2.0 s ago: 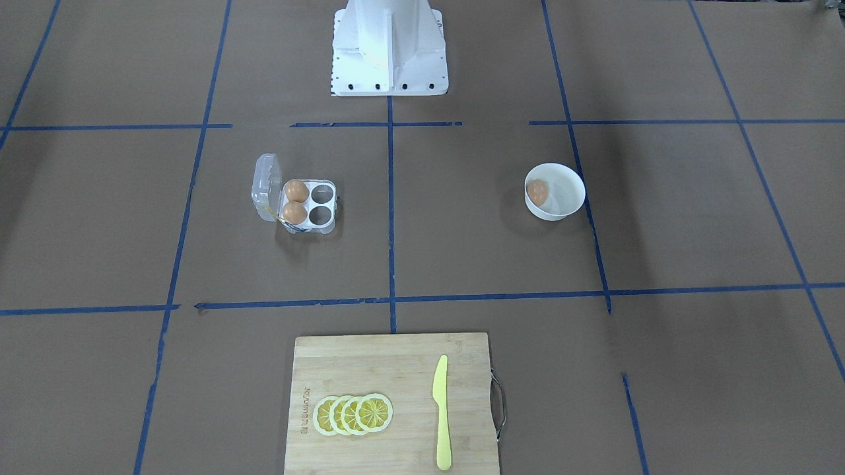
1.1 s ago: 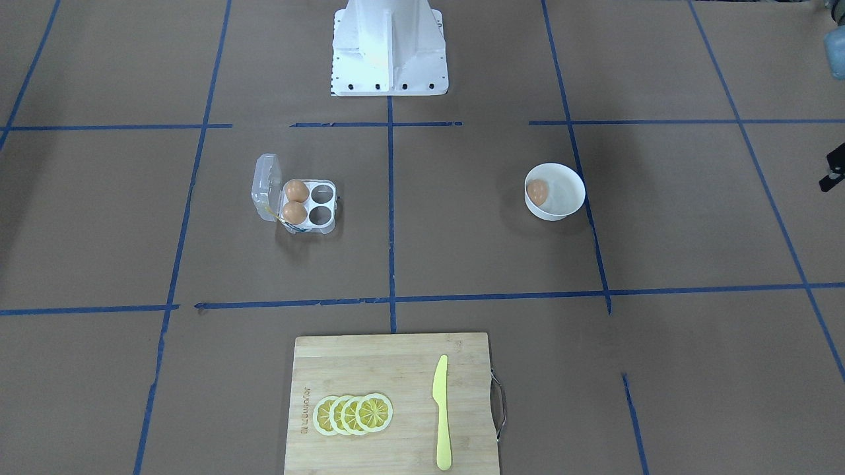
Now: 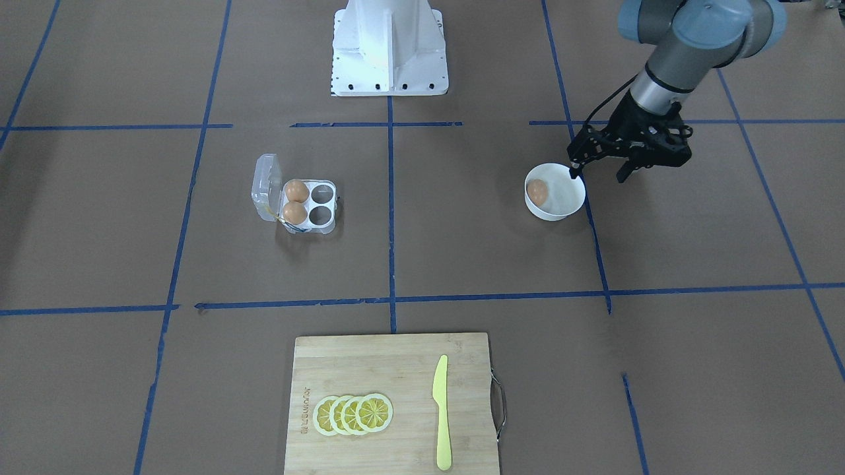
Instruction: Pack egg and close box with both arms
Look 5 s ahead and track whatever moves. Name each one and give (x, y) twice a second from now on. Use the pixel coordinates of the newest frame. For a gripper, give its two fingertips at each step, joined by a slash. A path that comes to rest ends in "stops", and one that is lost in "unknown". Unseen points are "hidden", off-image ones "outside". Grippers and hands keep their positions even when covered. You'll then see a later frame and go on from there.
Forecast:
brown egg: (537, 193) (537, 193) (538, 193) (539, 193) (541, 192) (544, 192) (548, 191) (551, 190) (551, 187) (542, 181) (478, 181)
robot's left gripper: (617, 182)/(573, 178) (595, 190)/(552, 188) (583, 188)/(542, 187) (577, 191)/(537, 190) (570, 190)/(530, 188) (569, 192)/(532, 190) (569, 193)/(535, 192) (565, 194)/(538, 193) (562, 192)/(541, 191) (566, 182)/(543, 182) (477, 186)/(452, 183)

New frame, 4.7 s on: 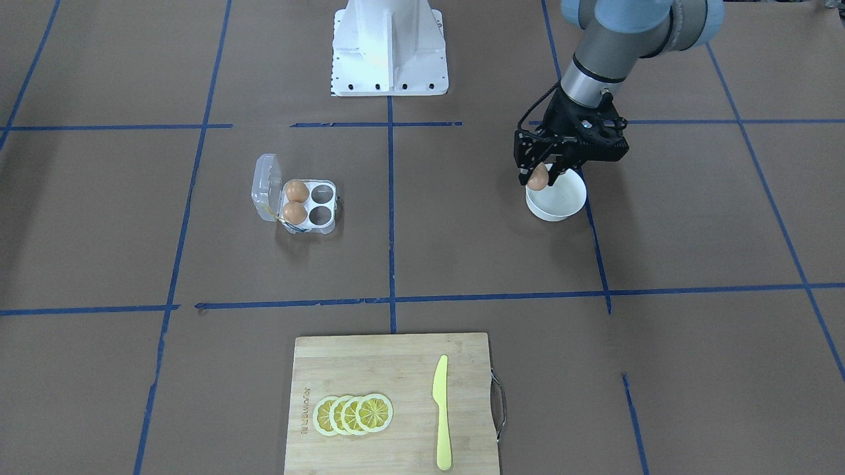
brown egg: (537, 178) (424, 184) (316, 190) stops
robot's left gripper: (543, 184)/(520, 183) (408, 189)/(384, 184) (326, 198)/(303, 192) (320, 195)/(298, 189) (336, 204)/(295, 192) (366, 206)/(318, 195) (455, 198)/(403, 191) (591, 204)/(530, 202) (718, 219)/(648, 216) (751, 224)/(679, 220) (766, 224)/(696, 219)
robot's right gripper: outside outside outside outside outside outside outside (112, 195)/(95, 197) (196, 184)/(196, 184) (291, 185)/(291, 185) (335, 176)/(332, 176)

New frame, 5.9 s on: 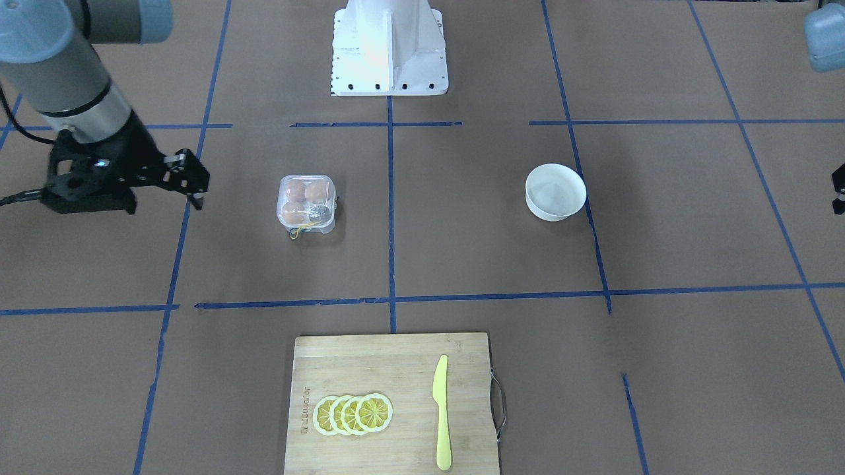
robot's left gripper: outside/(841, 211) outside outside outside outside outside outside outside outside outside outside
robot's right gripper: (198, 205)/(137, 209) (16, 205)/outside outside outside outside outside stops

